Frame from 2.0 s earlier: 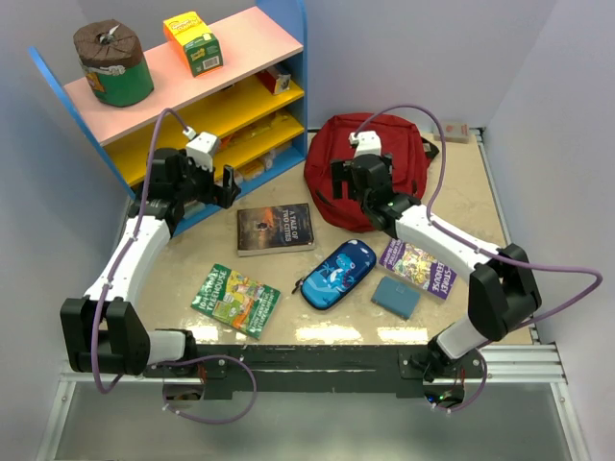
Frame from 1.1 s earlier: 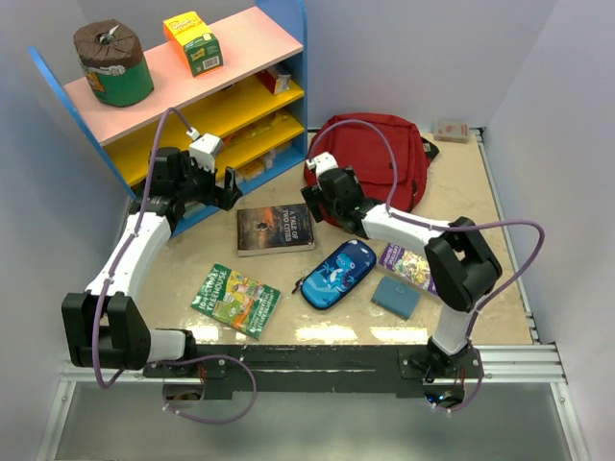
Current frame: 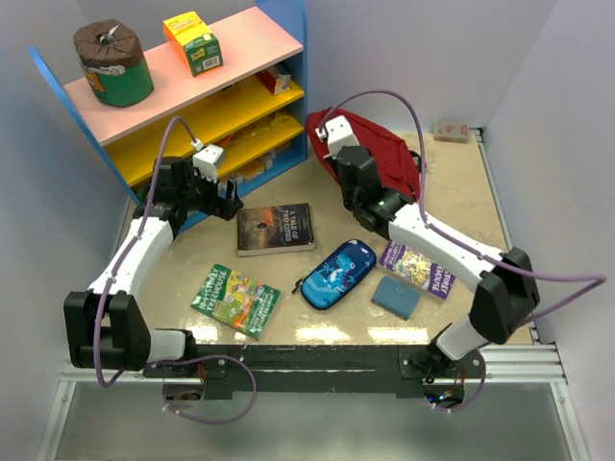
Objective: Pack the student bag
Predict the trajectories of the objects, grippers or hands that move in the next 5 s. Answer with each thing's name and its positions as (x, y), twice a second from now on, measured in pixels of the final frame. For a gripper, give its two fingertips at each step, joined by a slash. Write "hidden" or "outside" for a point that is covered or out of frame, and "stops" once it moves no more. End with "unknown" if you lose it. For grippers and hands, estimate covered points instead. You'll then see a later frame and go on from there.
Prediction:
red backpack: (370, 162) (322, 217) (320, 227) (318, 237) (318, 241) (320, 243) (323, 247) (323, 255) (322, 256) (315, 259) (308, 262)
robot's left gripper: (214, 192)/(241, 204) (213, 192)/(240, 204) (215, 188)/(243, 201) (246, 197)/(270, 215) (261, 205)/(284, 220) (278, 211)/(285, 216) (284, 216)/(284, 216) (273, 235)/(273, 235) (258, 248)/(268, 259) (287, 208)/(295, 239) (322, 202)/(314, 232)
robot's right gripper: (350, 155)/(350, 154) (298, 232)/(298, 231) (267, 307)/(284, 281) (313, 214)/(339, 207) (344, 222)/(364, 223) (344, 231)/(362, 233) (358, 238)/(375, 241) (368, 242)/(373, 243) (362, 236)/(362, 236) (355, 237)/(355, 237) (347, 236)/(347, 236)

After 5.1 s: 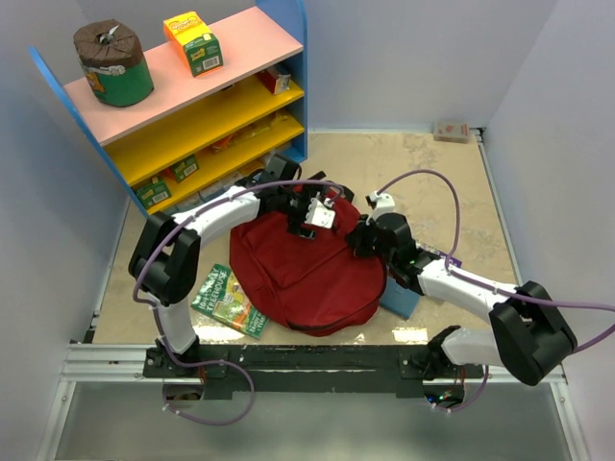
robot's left gripper: (324, 201)/(316, 230) (330, 221)/(321, 234) (335, 221)/(326, 233) (333, 227)/(330, 231) (329, 232)/(329, 232) (318, 237)/(318, 237) (287, 243)/(287, 243) (268, 250)/(268, 250) (271, 256)/(270, 259) (270, 240)/(270, 246) (294, 232)/(296, 242)
robot's right gripper: (346, 237)/(346, 237) (342, 239)/(342, 239) (341, 238)/(341, 238) (341, 237)/(341, 237) (344, 239)/(344, 239) (347, 238)/(347, 238) (346, 234)/(346, 234) (336, 222)/(358, 221) (302, 224)/(321, 221) (315, 236)/(326, 235) (327, 257)/(335, 256)

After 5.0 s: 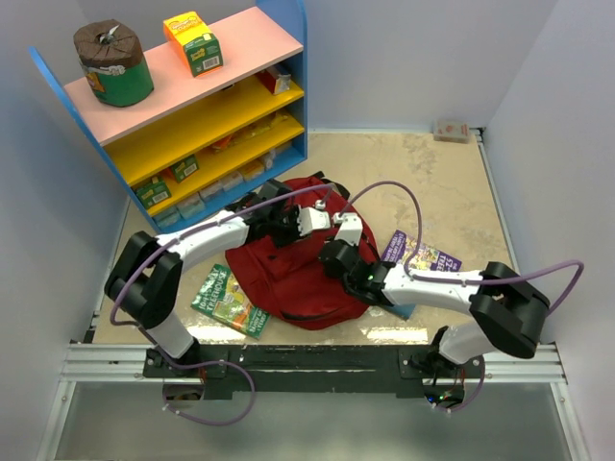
red backpack: (303, 255) (303, 255) (303, 255) (302, 254) (299, 254) (297, 253) (295, 253) stops
blue wallet: (395, 298) hidden hidden hidden hidden (395, 298) (395, 298) (395, 299) (393, 301) (392, 303) (375, 274)
robot's left gripper: (295, 231)/(296, 241) (304, 235)/(308, 265) (303, 238)/(306, 258) (301, 239)/(301, 239) (290, 221)/(290, 221) (287, 222)/(287, 222) (280, 224)/(280, 224) stops
robot's right gripper: (326, 256)/(334, 256) (326, 262)/(338, 262) (328, 265)/(338, 265) (334, 268)/(341, 268) (342, 268)/(360, 271) (369, 264)/(398, 278) (384, 269)/(411, 283) (381, 280)/(400, 288) (381, 281)/(397, 287) (383, 282)/(383, 282) (383, 266)/(383, 266)

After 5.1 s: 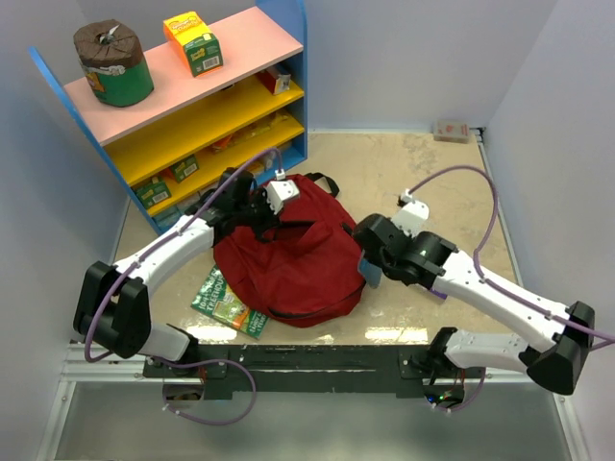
blue wallet: (371, 267) (322, 228) (295, 237) (291, 268) (294, 269) (292, 271) (287, 272) (294, 260) (308, 250) (306, 239) hidden
robot's right gripper: (375, 248)/(375, 248) (321, 212)/(321, 212) (297, 207)/(297, 207) (307, 229)/(308, 229) (308, 256)/(333, 253) (295, 263)/(316, 252) (296, 274)/(297, 273) (307, 251)/(307, 251) (320, 258)/(320, 258) (314, 238)/(314, 238) (285, 237)/(287, 237)

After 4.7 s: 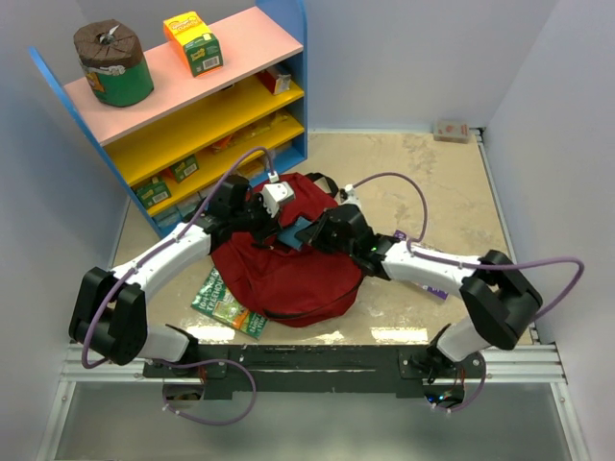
robot's left gripper: (281, 228)/(281, 228) (282, 226)/(282, 226) (283, 229)/(283, 229) (283, 229)/(283, 229) (276, 215)/(290, 237) (223, 193)/(242, 217) (226, 216)/(241, 237) (225, 218)/(240, 240) (227, 220)/(240, 242) (249, 240)/(256, 262) (262, 247)/(265, 264)
robot's right gripper: (298, 236)/(299, 236) (282, 231)/(303, 237) (305, 242)/(305, 242) (288, 239)/(288, 239) (305, 237)/(314, 238) (258, 223)/(281, 209) (254, 258)/(267, 241) (257, 252)/(266, 240) (265, 243)/(265, 243) (271, 234)/(271, 234) (272, 234)/(272, 234)

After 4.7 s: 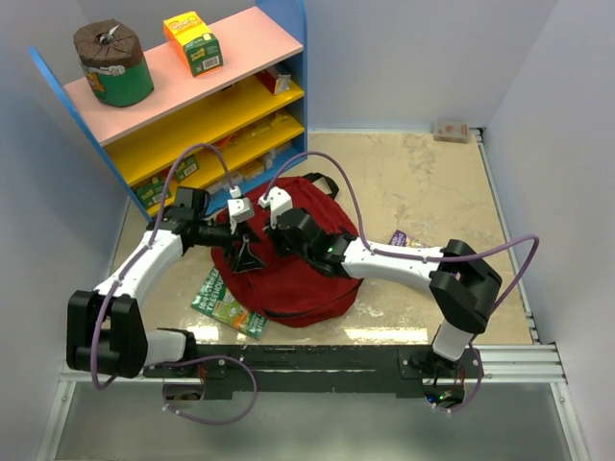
robot's left gripper: (260, 240)/(265, 264) (264, 247)/(267, 263) (272, 253)/(272, 253) (265, 264)/(265, 264) (262, 255)/(262, 258) (285, 231)/(288, 247) (304, 225)/(308, 241) (310, 232)/(310, 232) stops
robot's right gripper: (271, 235)/(271, 235) (272, 234)/(272, 234) (284, 232)/(284, 232) (312, 208)/(312, 208) (324, 204)/(343, 202) (346, 229)/(358, 230) (346, 231)/(349, 231) (342, 236)/(351, 237) (339, 231)/(345, 231) (343, 228)/(343, 228) (359, 222)/(359, 222)

